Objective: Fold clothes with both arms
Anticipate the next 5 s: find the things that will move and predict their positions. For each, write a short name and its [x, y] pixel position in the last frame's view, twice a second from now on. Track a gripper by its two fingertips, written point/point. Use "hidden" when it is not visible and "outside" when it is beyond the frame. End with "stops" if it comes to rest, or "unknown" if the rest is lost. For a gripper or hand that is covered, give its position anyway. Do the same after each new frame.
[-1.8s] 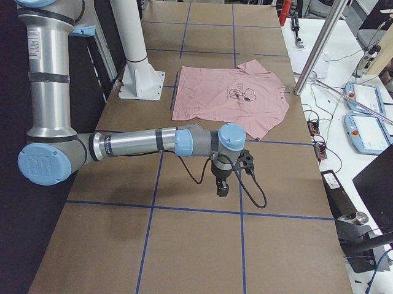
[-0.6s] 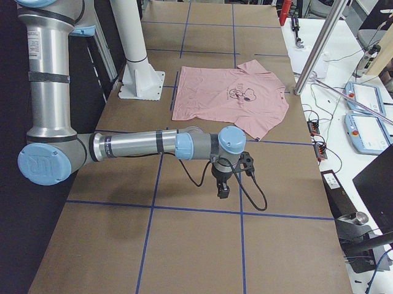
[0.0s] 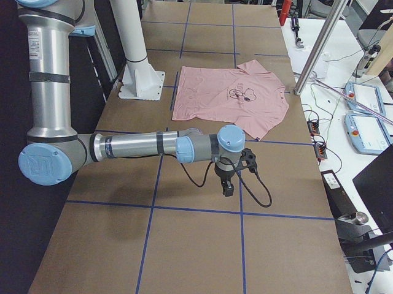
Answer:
robot's right gripper: [219, 173]/[225, 193] [239, 155]/[244, 173] [260, 136]/[261, 151] [263, 129]/[261, 141] [260, 132]/[257, 143] [259, 134]/[257, 144] [260, 136]/[258, 143] [260, 139]/[259, 143] [260, 136]/[260, 136] [257, 120]/[257, 120] [259, 114]/[259, 114]

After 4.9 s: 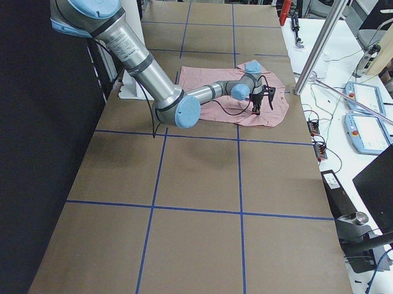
robot's left gripper: outside outside outside outside [227, 3]/[224, 6] [239, 24]/[238, 28] [249, 39]/[251, 44] [254, 52]/[256, 57] [255, 57]/[256, 62] stops
robot's right gripper: [258, 114]/[258, 115] [263, 113]/[263, 113] [266, 113]/[266, 114] [268, 107]/[266, 113] [268, 95]/[265, 107] [264, 101]/[261, 115] [256, 112]/[254, 127] [247, 116]/[244, 132] stops

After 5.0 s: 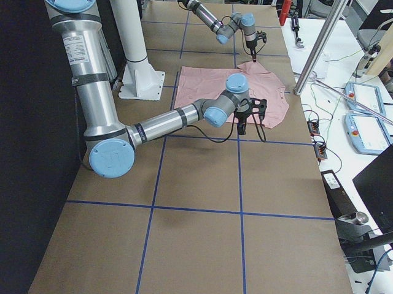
robot's left gripper: [254, 60]/[254, 63] [256, 61]/[256, 61] [254, 60]/[254, 60] [254, 68]/[254, 69] [259, 72]/[259, 72] [260, 73]/[260, 73] [254, 77]/[254, 78] [248, 69]/[249, 71] [232, 55]/[233, 57] stops
robot's right gripper: [247, 117]/[244, 133] [247, 117]/[244, 133] [247, 116]/[245, 132] [248, 115]/[245, 131] [249, 111]/[246, 127] [249, 110]/[247, 126] [249, 111]/[246, 127] [245, 100]/[240, 115] [213, 93]/[205, 104] [190, 99]/[181, 107] [183, 110]/[175, 117]

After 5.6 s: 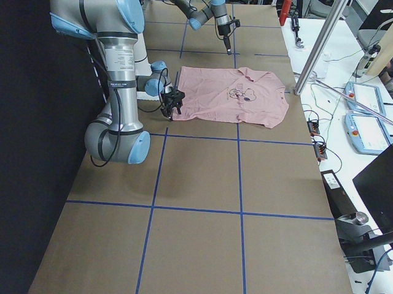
robot's left gripper: [229, 54]/[230, 56] [229, 54]/[230, 56] [229, 54]/[230, 56] [229, 54]/[230, 56] [210, 55]/[212, 57] [190, 63]/[192, 67] [184, 65]/[186, 69] [182, 65]/[184, 69] [181, 66]/[182, 70] stops
robot's right gripper: [180, 115]/[172, 121] [179, 115]/[173, 121] [177, 117]/[176, 118] [176, 116]/[175, 117] [176, 113]/[176, 113] stops

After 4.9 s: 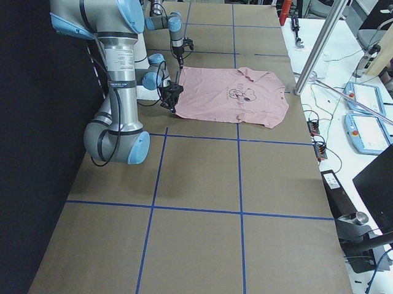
pink T-shirt: [230, 96] [224, 95] [218, 93] [224, 94] [234, 96] [241, 98] stops
robot's left gripper: [181, 69]/[182, 70] [179, 64]/[179, 64] [169, 55]/[169, 55] [188, 51]/[188, 51] [220, 58]/[220, 58] [243, 60]/[243, 60] [251, 62]/[251, 62] [253, 65]/[253, 65] [253, 64]/[253, 65] stops
robot's right gripper: [174, 113]/[174, 113] [173, 112]/[173, 112] [166, 109]/[166, 109] [189, 101]/[189, 101] [227, 108]/[227, 108] [255, 114]/[255, 114] [259, 115]/[259, 115] [260, 117]/[260, 117] [263, 113]/[261, 118] [249, 110]/[245, 117] [225, 112]/[219, 120]

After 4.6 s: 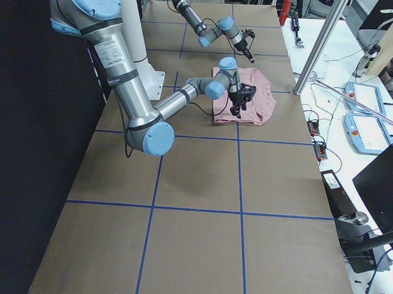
pink T-shirt: [243, 96] [243, 96] [243, 96] [243, 96] [242, 96] [241, 97] [214, 105] [202, 109] [198, 110] stops
robot's left gripper: [252, 62]/[253, 63] [252, 62]/[253, 63] [252, 62]/[253, 63] [252, 62]/[253, 63] [251, 62]/[253, 63] [251, 62]/[252, 63] [246, 61]/[246, 62] [231, 59]/[232, 59] [209, 61]/[212, 62] [194, 68]/[197, 71] [194, 71]/[197, 75]
robot's right gripper: [244, 111]/[239, 118] [224, 112]/[217, 120] [219, 113]/[213, 121] [218, 116]/[212, 123] [216, 119]/[215, 120] [211, 117]/[210, 117] [175, 110]/[175, 110] [152, 103]/[149, 106] [183, 87]/[172, 97] [210, 84]/[198, 95] [213, 85]/[201, 96]

